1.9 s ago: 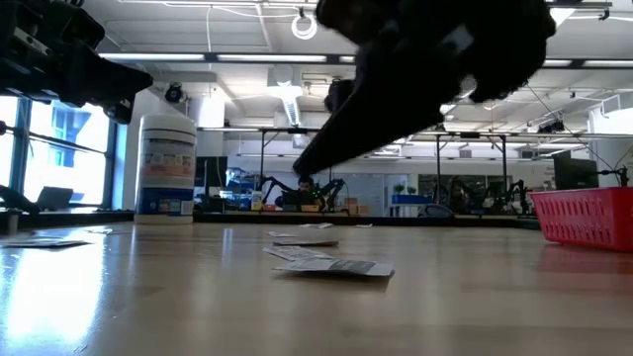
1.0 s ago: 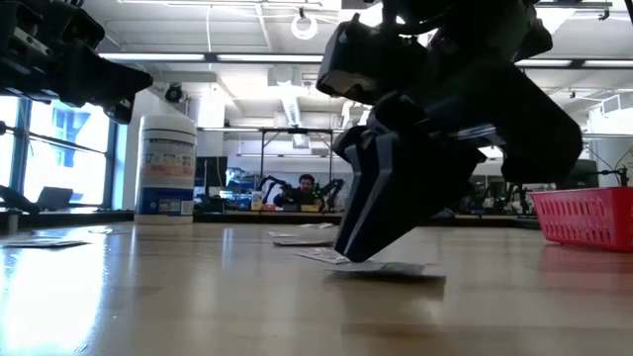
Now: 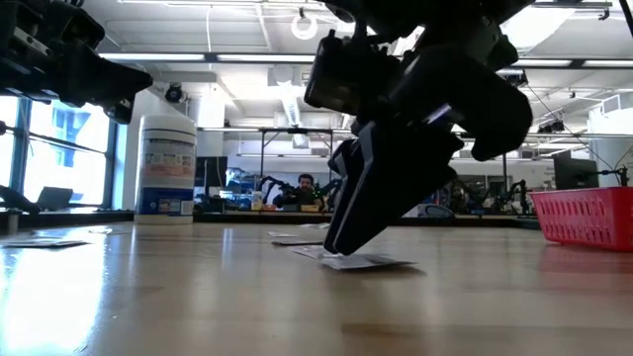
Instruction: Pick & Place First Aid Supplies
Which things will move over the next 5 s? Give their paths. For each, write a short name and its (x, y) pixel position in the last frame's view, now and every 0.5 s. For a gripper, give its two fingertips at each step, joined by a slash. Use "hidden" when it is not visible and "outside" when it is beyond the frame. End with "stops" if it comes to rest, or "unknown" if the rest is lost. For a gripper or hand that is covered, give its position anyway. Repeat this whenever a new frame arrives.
large foil packet: (366, 262) (366, 262) (364, 261) (346, 260) (381, 267) (373, 263) (364, 260) (366, 237) (363, 255) (394, 271) (417, 277)
robot's right gripper: (340, 250)/(331, 249) (317, 225)/(303, 225) (325, 260)/(311, 258) (326, 265)/(321, 264) (326, 204)/(316, 206) (340, 270)/(327, 267) (347, 279)/(342, 277) (350, 197)/(350, 197) (367, 159)/(364, 159) (383, 260)/(367, 254) (398, 256)/(378, 255)

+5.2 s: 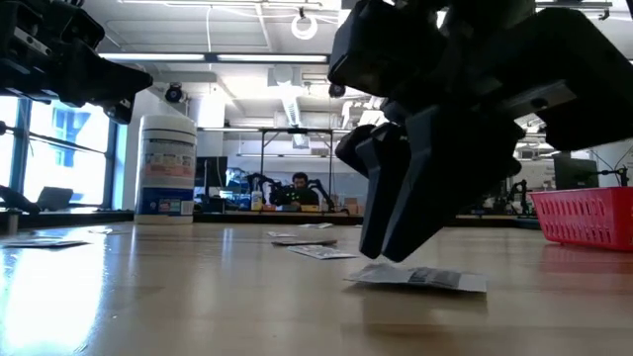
white printed packet: (322, 252) (322, 252) (322, 252) (322, 252) (322, 252) (322, 252) (322, 252) (331, 253) (372, 256) (413, 259) (408, 259)
robot's right gripper: (393, 258)/(372, 256) (399, 304)/(383, 298) (384, 267)/(383, 267) (476, 140)/(476, 140) (591, 177)/(591, 177) (616, 181)/(613, 180) (418, 68)/(413, 77) (315, 197)/(311, 201) (312, 259)/(307, 258) (378, 199)/(366, 204) (392, 247)/(380, 243)

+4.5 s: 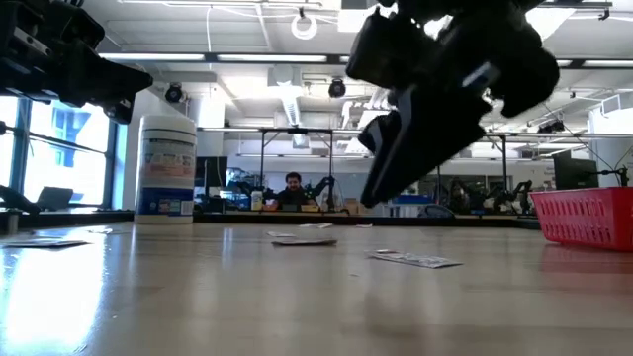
white printed packet: (413, 259) (408, 259) (403, 258) (435, 197) (476, 120) hidden hidden hidden hidden hidden hidden
robot's right gripper: (378, 199)/(366, 204) (392, 247)/(380, 243) (385, 256)/(379, 253) (383, 242)/(383, 242) (421, 133)/(421, 133) outside outside outside (575, 59)/(558, 74) (334, 215)/(329, 213) (331, 234)/(325, 232)

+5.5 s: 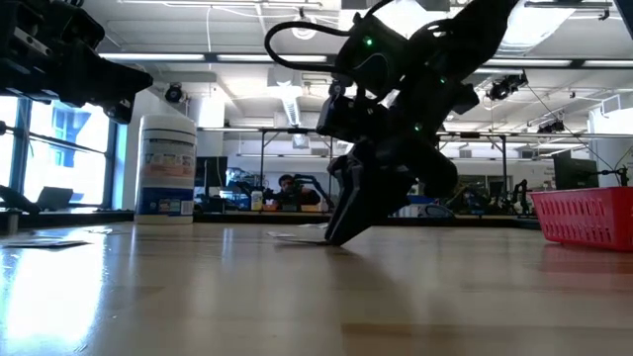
robot's right gripper: (336, 247)/(331, 244) (332, 258)/(330, 256) (321, 234)/(321, 234) (385, 87)/(385, 87) outside outside outside outside outside (309, 136)/(311, 139) (278, 221)/(282, 220)

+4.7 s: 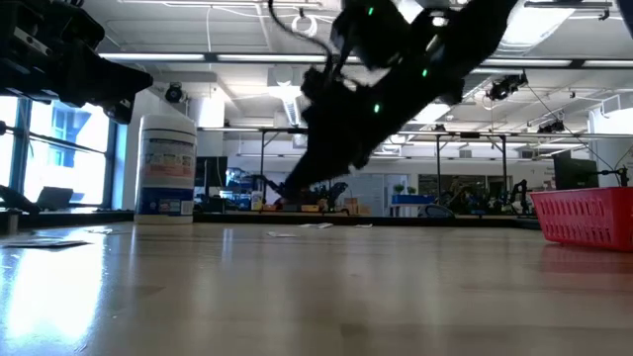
small white wrapped bandage: (282, 234) (280, 235) (275, 240) (274, 241) (266, 241) (256, 241) (246, 240) (247, 241) (247, 241) (285, 243) (308, 244)
robot's left gripper: (151, 82)/(150, 82) (150, 82)/(150, 82) (150, 82)/(150, 82) (150, 82)/(150, 82) (150, 82)/(150, 82) (152, 71)/(152, 71) (170, 79)/(170, 79) (170, 90)/(170, 90) (169, 95)/(169, 95) stops
robot's right gripper: (284, 186)/(288, 186) (287, 232)/(290, 231) (283, 231)/(285, 231) (279, 211)/(278, 210) (288, 240)/(290, 236) (295, 276)/(296, 273) (294, 252)/(294, 252) (233, 192)/(239, 193) (229, 207)/(237, 207) (297, 239)/(299, 240) (268, 190)/(273, 190)

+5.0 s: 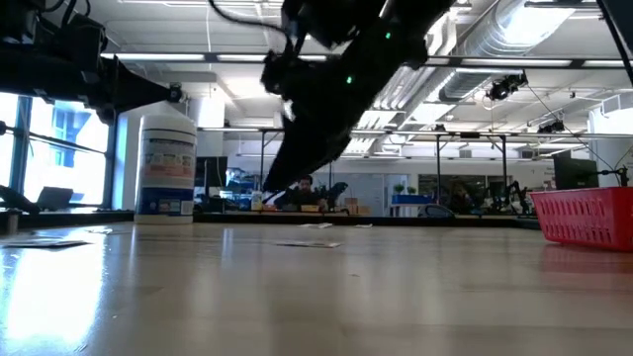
small white wrapped bandage: (308, 244) (308, 244) (308, 244) (308, 243) (303, 243) (291, 243) (295, 244) (304, 245) (298, 242) (301, 240) (316, 240)
robot's right gripper: (268, 190)/(273, 190) (278, 227)/(280, 226) (260, 219)/(260, 218) (281, 241)/(278, 239) (297, 275)/(294, 272) (295, 276)/(295, 276) (284, 231)/(284, 231) (289, 230)/(288, 229) (304, 265)/(303, 262) (308, 260)/(308, 260) (314, 224)/(314, 224)

